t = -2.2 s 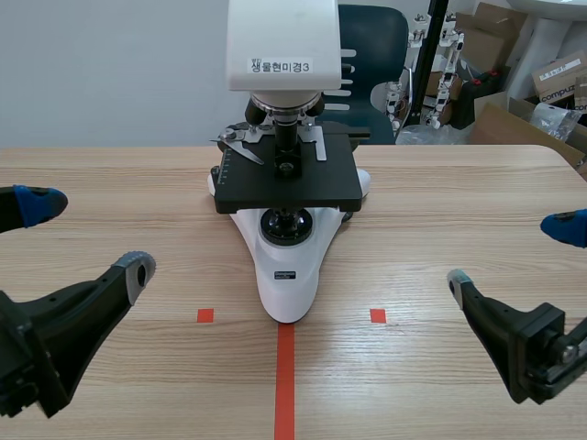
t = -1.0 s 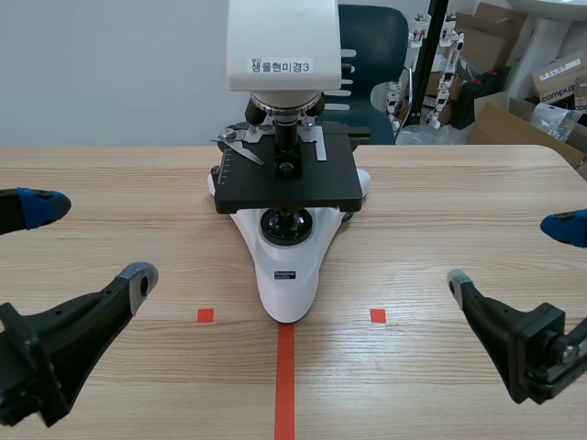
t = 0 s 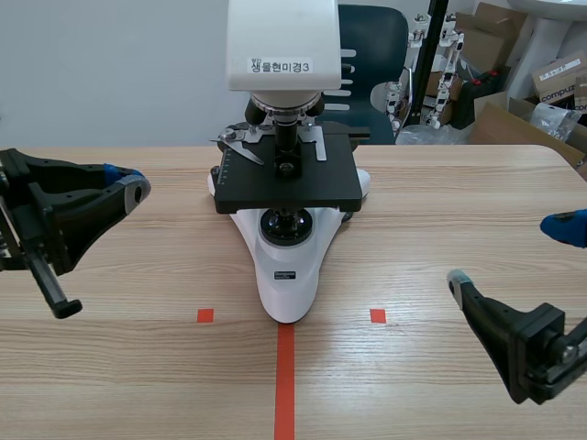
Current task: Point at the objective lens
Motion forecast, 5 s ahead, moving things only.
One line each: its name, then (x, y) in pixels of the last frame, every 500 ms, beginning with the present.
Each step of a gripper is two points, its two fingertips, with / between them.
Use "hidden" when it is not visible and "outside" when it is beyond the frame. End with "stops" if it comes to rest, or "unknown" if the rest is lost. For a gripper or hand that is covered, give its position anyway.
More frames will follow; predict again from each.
robot's left gripper: (143, 192)/(143, 192) (185, 195)/(185, 195) (224, 182)/(224, 182) (237, 153)/(237, 153) (241, 157)/(241, 157) (241, 154)/(241, 154) (241, 156)/(241, 156) (241, 161)/(241, 161) (241, 175)/(241, 175) (215, 209)/(215, 209) (218, 182)/(218, 182)

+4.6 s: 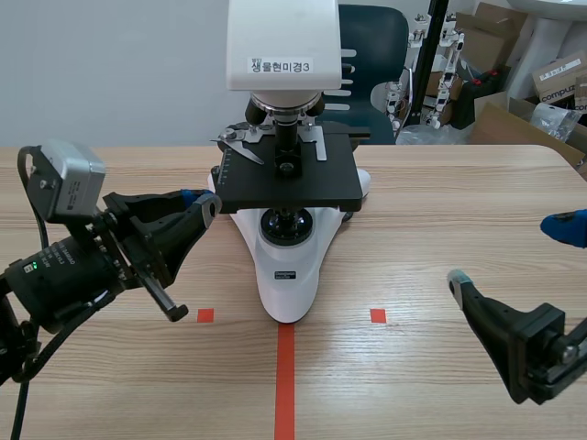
robot's left gripper: (215, 206)/(215, 206) (225, 182)/(225, 182) (234, 177)/(234, 177) (234, 177)/(234, 177) (234, 177)/(234, 177) (234, 177)/(234, 177) (234, 177)/(234, 177) (234, 177)/(234, 177) (234, 177)/(234, 177) (216, 167)/(259, 202) (165, 151)/(216, 196)

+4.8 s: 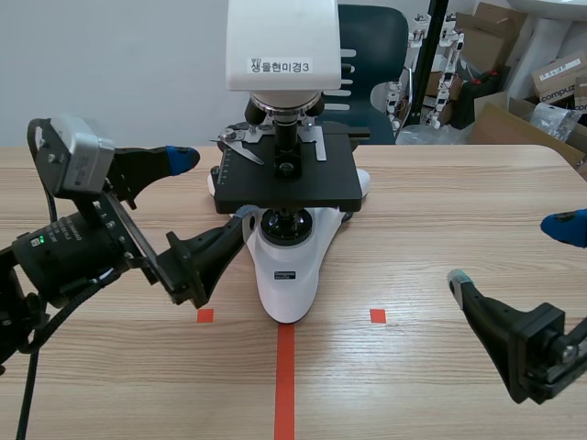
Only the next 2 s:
robot's left gripper: (201, 167)/(253, 216) (101, 145)/(172, 205) (18, 222)/(101, 291) (13, 218)/(125, 263) (25, 236)/(130, 280)

